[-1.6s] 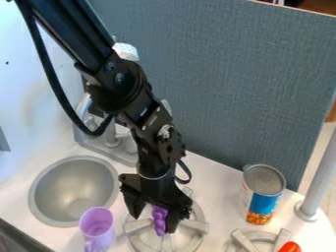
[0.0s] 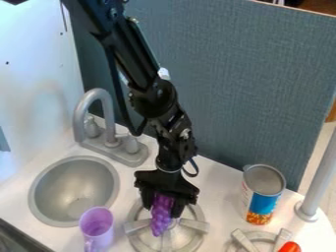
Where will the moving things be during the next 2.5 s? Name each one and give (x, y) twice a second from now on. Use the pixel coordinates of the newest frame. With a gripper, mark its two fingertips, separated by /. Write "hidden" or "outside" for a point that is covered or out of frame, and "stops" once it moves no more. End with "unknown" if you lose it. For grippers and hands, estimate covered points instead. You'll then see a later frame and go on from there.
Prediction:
black robot gripper: (148, 208)/(175, 217) outside outside outside outside (198, 200)/(232, 218)

